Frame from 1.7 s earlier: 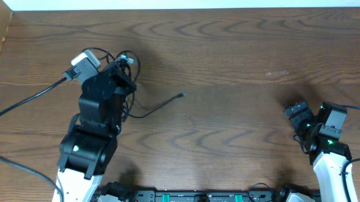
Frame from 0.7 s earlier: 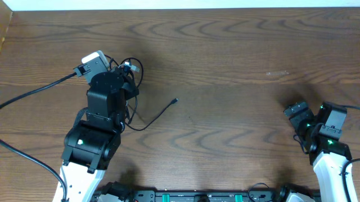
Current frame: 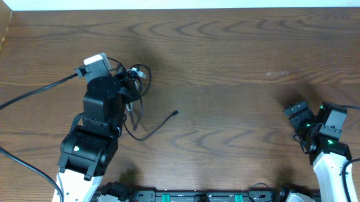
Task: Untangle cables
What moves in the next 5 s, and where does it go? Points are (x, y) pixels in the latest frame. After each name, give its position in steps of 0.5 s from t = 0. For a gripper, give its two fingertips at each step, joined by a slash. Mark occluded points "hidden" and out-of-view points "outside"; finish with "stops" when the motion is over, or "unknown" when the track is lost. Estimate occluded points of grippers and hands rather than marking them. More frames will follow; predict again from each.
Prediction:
black cable: (138, 96) (147, 96) (152, 97) stops
white cable: (132, 81) (142, 83) (147, 84) stops
robot's left gripper: (114, 73)/(125, 69) (97, 71)/(131, 62) (91, 69)/(124, 58) (109, 65)/(139, 55) (116, 66)/(144, 57) (127, 80)/(153, 72) (123, 95)/(147, 80) (126, 98)/(147, 80) (125, 98)/(148, 83) stops

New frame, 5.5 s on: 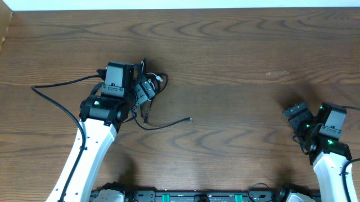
robot's right gripper: (288, 107)/(301, 130) (276, 105)/(292, 122) (263, 99)/(284, 110) (251, 97)/(274, 102) stops

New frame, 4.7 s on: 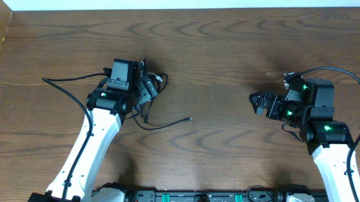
robot's left gripper: (128, 99)/(151, 87) (133, 99)/(151, 89) (139, 95)/(148, 91) stops

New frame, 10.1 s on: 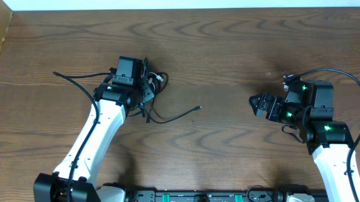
black cable: (155, 94) (155, 94) (155, 94) (157, 92) (157, 91) (154, 93) (156, 100) (160, 101) (162, 101) (165, 101) (167, 101)
white cable: (149, 83) (149, 83) (149, 83) (149, 83) (149, 82) (146, 84) (148, 90) (152, 91) (155, 91) (159, 92) (160, 92)
robot's left gripper: (142, 96)/(147, 93) (142, 96)/(147, 93) (142, 96)/(147, 93) (143, 98)/(148, 96) (145, 95)/(146, 94) (144, 86)/(145, 86) (149, 88)/(150, 87) (154, 89)/(155, 88) (158, 85)/(159, 85) (161, 85)/(162, 84) (163, 83)/(163, 82)

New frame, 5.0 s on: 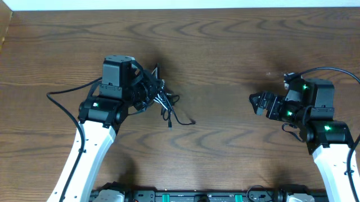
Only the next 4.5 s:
black cable: (167, 101) (165, 103) (164, 101) (169, 98) (175, 97) (188, 89) (213, 82) (228, 87) (219, 99) (219, 99)
white cable: (160, 92) (160, 93) (160, 91) (166, 92) (175, 85) (201, 79) (221, 77) (235, 82) (231, 93) (231, 92)
robot's left gripper: (163, 83)/(163, 82) (162, 88)/(163, 87) (165, 80)/(165, 79) (174, 72)/(174, 71) (168, 70)/(169, 70) (133, 86)/(134, 85) (127, 92)/(128, 92) (114, 93)/(115, 93) (122, 78)/(127, 76) (120, 82)/(136, 72)
robot's right gripper: (250, 97)/(273, 103) (244, 96)/(266, 100) (209, 77)/(227, 76) (168, 87)/(181, 85) (179, 88)/(179, 88) (223, 78)/(223, 78) (247, 59)/(247, 59) (285, 25)/(285, 25) (259, 51)/(261, 51) (249, 57)/(266, 59)

